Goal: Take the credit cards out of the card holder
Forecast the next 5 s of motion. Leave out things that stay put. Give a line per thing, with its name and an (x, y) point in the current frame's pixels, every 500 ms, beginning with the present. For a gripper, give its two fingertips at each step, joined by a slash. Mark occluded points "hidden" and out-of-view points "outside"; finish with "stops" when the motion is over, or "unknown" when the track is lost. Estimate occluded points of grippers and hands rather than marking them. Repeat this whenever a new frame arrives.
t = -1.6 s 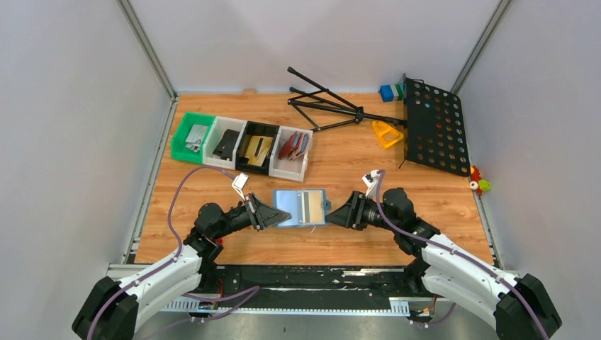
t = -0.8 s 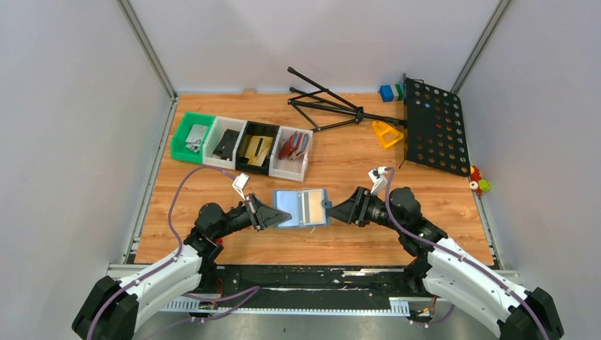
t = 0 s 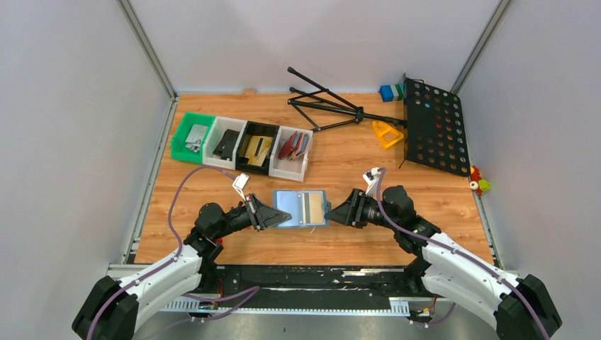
blue card holder: (300, 208) (300, 208) (300, 209) (301, 209) (302, 209) (303, 211) (306, 213) (309, 215) stops
robot's right gripper: (325, 215)/(331, 216) (325, 216)/(331, 217) (324, 216)/(330, 217) (320, 217)/(325, 217) (318, 213)/(322, 213) (308, 217)/(313, 216) (304, 221)/(311, 220) (310, 221)/(312, 221) stops

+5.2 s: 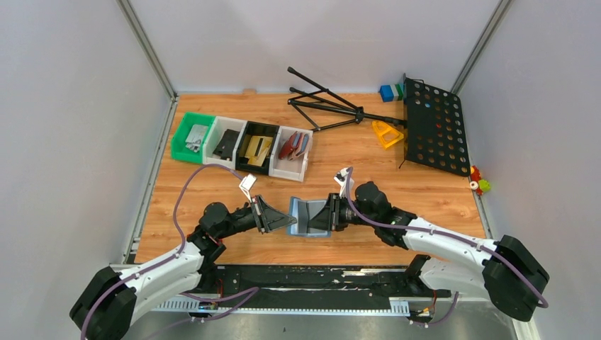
robot's right gripper: (307, 224)/(309, 224) (306, 225)/(308, 225) (305, 226)/(310, 226) (302, 225)/(316, 223) (300, 227)/(314, 226) (306, 226)/(316, 226) (318, 226)/(322, 226) (322, 225)/(324, 225) (321, 227)/(323, 227) (326, 224)/(335, 224) (323, 220)/(329, 220)

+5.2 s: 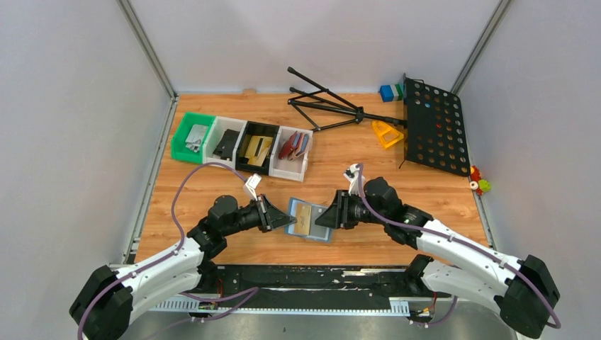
blue card holder: (309, 220) (312, 218) (313, 217) (314, 212) (315, 211) (316, 211) (307, 210) (286, 220) (276, 226) stops
gold credit card: (302, 219) (305, 217) (306, 216) (306, 211) (306, 210) (307, 211) (320, 209) (316, 192) (272, 159) (254, 146) (259, 149)
robot's left gripper: (296, 219)/(296, 219) (298, 217)/(298, 217) (298, 216)/(298, 216) (298, 211)/(298, 211) (298, 211)/(298, 211) (298, 212)/(298, 212) (291, 209)/(291, 209) (276, 217)/(276, 217) (265, 224)/(265, 224) (260, 226)/(260, 226) (260, 226)/(260, 226)
robot's right gripper: (316, 221)/(320, 221) (312, 224)/(315, 224) (310, 221)/(313, 222) (313, 217)/(313, 217) (313, 216)/(314, 216) (313, 216)/(313, 216) (326, 214)/(326, 214) (321, 197)/(321, 197) (276, 160)/(277, 160) (257, 145)/(258, 145) (258, 152)/(279, 147)

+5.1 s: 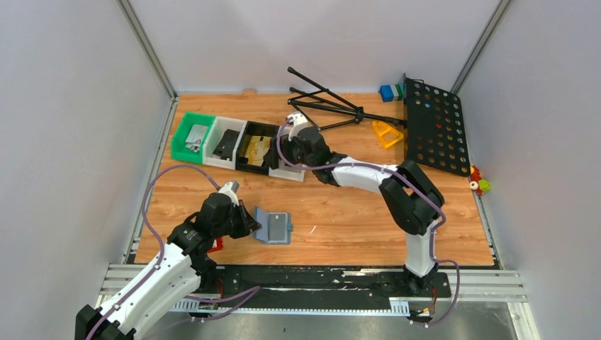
blue card holder: (272, 226) (273, 226) (274, 227) (278, 225) (283, 222) (295, 214) (299, 213) (302, 212) stops
robot's left gripper: (260, 226)/(260, 226) (262, 225)/(262, 225) (262, 225)/(262, 225) (263, 226)/(263, 226) (272, 220)/(272, 220) (281, 214)/(281, 214) (285, 213)/(285, 213) stops
robot's right gripper: (266, 156)/(288, 148) (276, 171)/(294, 154) (274, 175)/(292, 157) (290, 184)/(310, 164) (310, 201)/(331, 187) (323, 224)/(341, 216) (322, 228)/(335, 225) (322, 223)/(331, 222) (321, 220)/(326, 220) (319, 221)/(322, 221) (326, 221)/(329, 221)

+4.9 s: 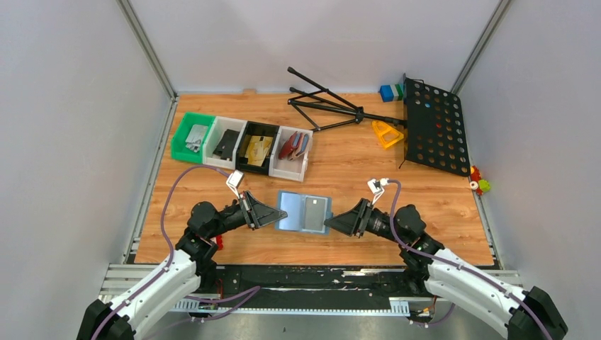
blue card holder: (304, 212) (304, 212) (304, 212) (303, 212) (305, 215) (312, 219) (326, 227) (332, 231) (325, 227) (316, 224) (312, 225)
black credit card: hidden hidden hidden hidden hidden (313, 220) (323, 227) (328, 231) (317, 227) (305, 223) (301, 224)
robot's left gripper: (286, 212)/(286, 212) (286, 212)/(286, 212) (286, 212)/(286, 212) (287, 212)/(287, 212) (291, 215)/(291, 215) (302, 220)/(303, 220) (304, 227)/(313, 229) (300, 222)/(309, 225) (292, 223)/(302, 226) (291, 228)/(300, 229) (296, 227)/(296, 227)
robot's right gripper: (324, 221)/(327, 220) (325, 224)/(329, 224) (324, 224)/(328, 223) (318, 223)/(322, 222) (310, 220)/(312, 219) (313, 222)/(316, 222) (336, 229)/(339, 229) (340, 232)/(344, 231) (329, 229)/(332, 228) (320, 227)/(322, 227) (317, 227)/(319, 227)

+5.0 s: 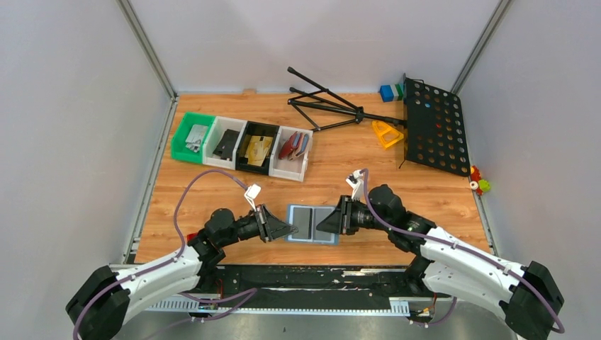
blue card holder: (313, 224) (307, 225) (306, 224) (308, 222) (310, 220) (312, 218) (314, 216) (312, 217) (306, 215) (298, 222) (293, 225)
black credit card: (301, 224) (297, 224) (296, 223) (299, 221) (300, 219) (302, 217) (303, 215) (306, 217) (315, 219) (322, 220) (324, 217)
robot's left gripper: (296, 227)/(297, 227) (293, 229)/(293, 229) (291, 228)/(291, 228) (294, 226)/(294, 226) (296, 223)/(296, 223) (298, 222)/(298, 222) (299, 219)/(299, 219) (297, 220)/(297, 220) (291, 219)/(291, 219) (286, 226)/(286, 226) (278, 231)/(278, 231)
robot's right gripper: (317, 227)/(319, 227) (324, 227)/(333, 227) (323, 220)/(332, 217) (314, 228)/(319, 227) (316, 227)/(319, 227) (311, 225)/(314, 226) (308, 222)/(309, 222) (313, 222)/(313, 222) (320, 227)/(321, 227) (328, 229)/(328, 229) (327, 222)/(327, 222)

